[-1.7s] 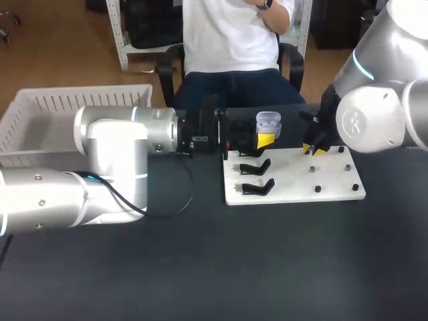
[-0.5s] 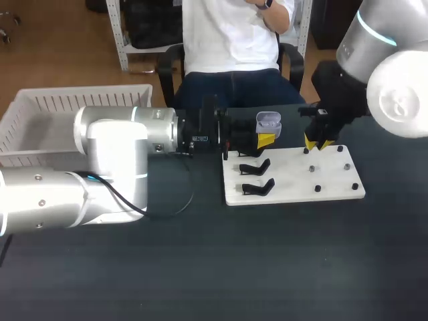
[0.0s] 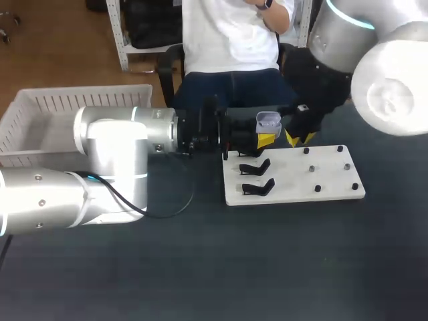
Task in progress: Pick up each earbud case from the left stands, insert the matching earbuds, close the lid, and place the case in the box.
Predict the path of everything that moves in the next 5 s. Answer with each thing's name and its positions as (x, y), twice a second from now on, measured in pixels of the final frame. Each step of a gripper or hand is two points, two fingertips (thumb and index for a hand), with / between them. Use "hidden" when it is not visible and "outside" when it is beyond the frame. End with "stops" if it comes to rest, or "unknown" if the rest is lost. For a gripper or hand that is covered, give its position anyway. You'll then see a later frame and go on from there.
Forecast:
lavender earbud: (299, 144) (282, 130) (273, 123) (273, 123) (272, 124) (269, 125) stops
robot's right gripper: (296, 143)/(302, 141) (278, 128)/(284, 126) (269, 121)/(275, 118) (270, 123)/(276, 120) (268, 122)/(274, 119) (265, 124)/(272, 121) (262, 123)/(269, 120) (263, 122)/(269, 120) (264, 124)/(270, 121) stops

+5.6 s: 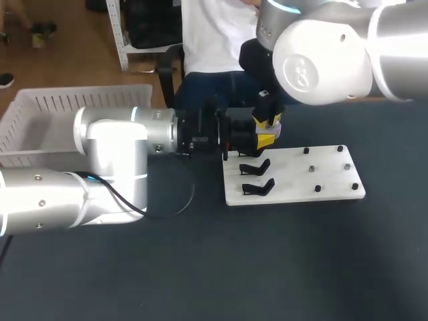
lavender earbud case: (268, 126) (269, 126) (269, 126) (269, 126) (269, 126) (269, 126) (269, 127) (225, 114) (182, 101) (130, 98) (115, 120)
hand on the left: outside outside outside outside outside outside outside outside outside (243, 112)/(236, 120) (218, 97)/(210, 107)
hand on the right: outside outside outside outside outside outside outside outside outside (262, 80)/(258, 98) (283, 77)/(288, 91)
robot's left gripper: (272, 129)/(273, 136) (273, 128)/(274, 136) (273, 128)/(274, 136) (273, 128)/(274, 136) (273, 128)/(274, 136) (273, 128)/(274, 136) (273, 128)/(274, 136) (271, 126)/(272, 134) (214, 95)/(216, 103) (132, 98)/(135, 105) (112, 114)/(116, 121)
robot's right gripper: (264, 127)/(270, 124) (261, 127)/(271, 122) (260, 128)/(272, 121) (256, 119)/(268, 112) (264, 101)/(278, 96) (272, 111)/(286, 107) (273, 115)/(287, 112) (279, 109)/(297, 107) (293, 113)/(332, 112) (300, 123)/(340, 126) (302, 128)/(343, 129)

